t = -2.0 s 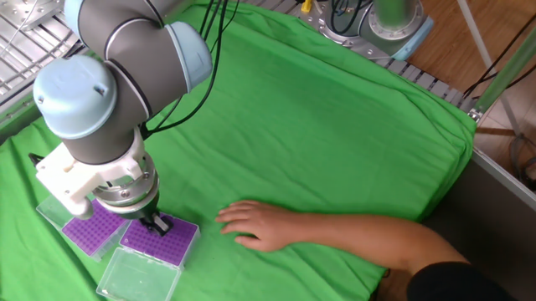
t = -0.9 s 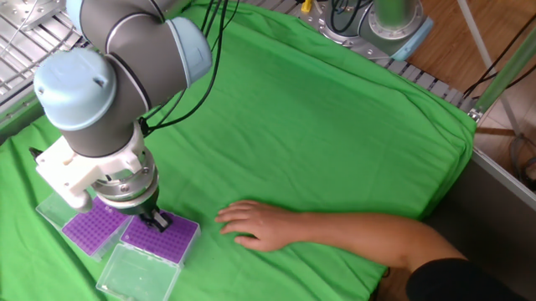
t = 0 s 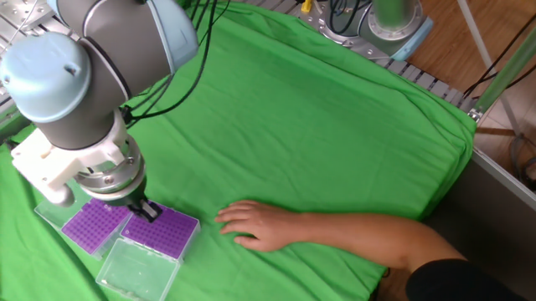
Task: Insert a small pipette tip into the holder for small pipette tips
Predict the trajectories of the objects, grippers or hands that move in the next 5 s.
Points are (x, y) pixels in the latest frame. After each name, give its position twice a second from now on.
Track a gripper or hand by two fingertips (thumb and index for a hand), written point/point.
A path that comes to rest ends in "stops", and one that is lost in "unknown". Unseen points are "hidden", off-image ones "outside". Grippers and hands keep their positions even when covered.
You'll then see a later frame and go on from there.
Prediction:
gripper: (142, 211)/(142, 210) (123, 207)/(122, 206) (113, 209)/(112, 208) (109, 212)/(108, 212) (108, 213)/(108, 212) (110, 211)/(109, 211) (111, 211)/(110, 211) (112, 211)/(111, 211) (112, 209)/(112, 209) (115, 210)/(112, 208) (121, 206)/(113, 202)

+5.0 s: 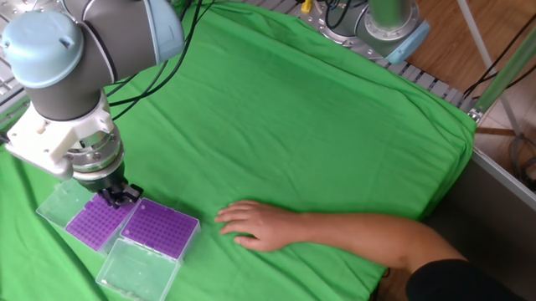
gripper: (121, 206)/(113, 202) (125, 204)/(116, 200) (138, 205)/(131, 201) (149, 207)/(142, 202) stops

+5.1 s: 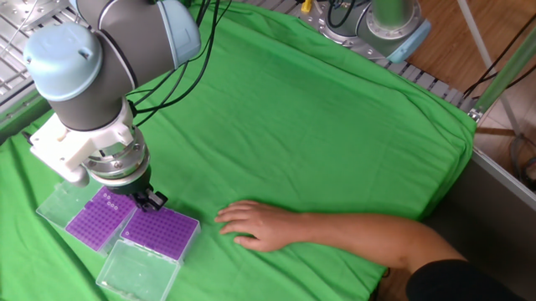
human hand: (234, 240)/(219, 232) (234, 240)/(219, 232) (234, 240)/(219, 232) (234, 240)/(219, 232) (234, 240)/(219, 232) (234, 240)/(219, 232) (234, 240)/(219, 232) (234, 240)/(219, 232) (234, 240)/(219, 232) (234, 240)/(219, 232) (219, 243)/(198, 231)
gripper: (150, 209)/(142, 204) (149, 209)/(142, 204) (149, 211)/(142, 206) (147, 211)/(143, 208) (145, 208)/(144, 207) (144, 200)/(144, 200) (137, 195)/(137, 195) (124, 199)/(123, 198) (117, 205)/(117, 204) (115, 209)/(114, 208) (116, 210)/(115, 210)

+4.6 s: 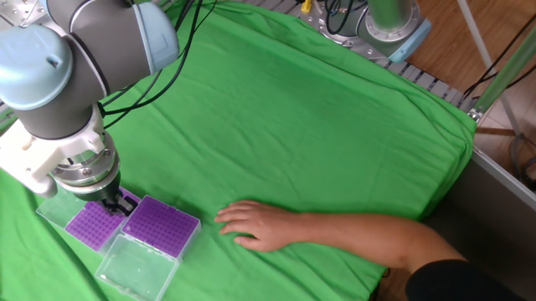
purple pipette tip holder with clear lid: (148, 247) (148, 247) (171, 251) (207, 260) (217, 260) (209, 254) (202, 249) stops
human hand: (234, 240)/(219, 232) (215, 244)/(193, 231) (221, 258)/(206, 247) (256, 263)/(239, 246) (265, 262)/(245, 240) (249, 263)/(236, 242) (234, 264)/(227, 245) (211, 245)/(204, 231) (182, 214)/(172, 205) (154, 183)/(139, 180) (168, 187)/(152, 182)
gripper: (115, 209)/(114, 209) (116, 210)/(115, 210) (117, 208)/(117, 208) (120, 207)/(119, 207) (120, 208)/(120, 208) (131, 205)/(120, 199) (134, 202)/(123, 196) (135, 201)/(124, 194) (147, 204)/(137, 197) (169, 221)/(161, 212) (189, 245)/(183, 234)

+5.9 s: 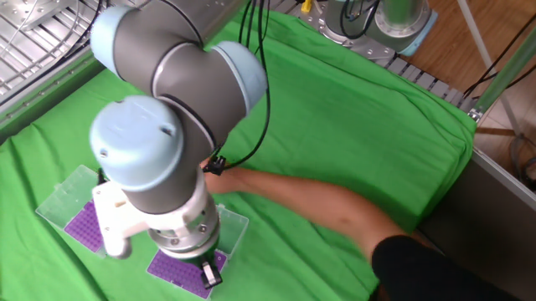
human hand: (193, 193)/(175, 186) (165, 195)/(150, 189) (130, 198)/(120, 194) (145, 199)/(133, 195) (204, 200)/(186, 193) (220, 212)/(208, 204) (225, 216)/(216, 208) (224, 215)/(215, 207) (225, 240)/(215, 229) (225, 259)/(216, 250) (224, 261)/(218, 255)
gripper: (212, 268)/(208, 255) (217, 266)/(213, 256) (220, 265)/(216, 255) (220, 264)/(216, 255) (219, 264)/(216, 256) (217, 261)/(217, 259) (217, 257)/(217, 257) (216, 255)/(216, 255) (212, 255)/(212, 254) (208, 259)/(208, 259) (207, 260)/(207, 259)

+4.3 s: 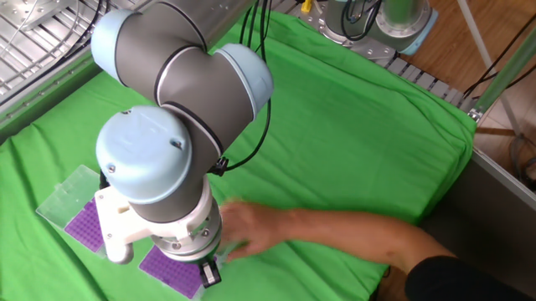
purple pipette tip holder with clear lid: (192, 246) (192, 247) (192, 247) (204, 253) (234, 275) (232, 274) (212, 259) (200, 251) stops
human hand: (226, 258)/(214, 247) (224, 261)/(218, 255) (224, 262)/(218, 255) (235, 275)/(229, 269) (265, 299)/(263, 293) (262, 295)/(259, 290) (243, 276)/(238, 270) (233, 264)/(228, 258) stops
gripper: (210, 257)/(210, 257) (207, 260)/(207, 259) (207, 259)/(207, 258) (197, 249)/(196, 249) (167, 231)/(167, 231) (137, 214)/(137, 214) (122, 207)/(122, 207) (115, 207)/(114, 207) stops

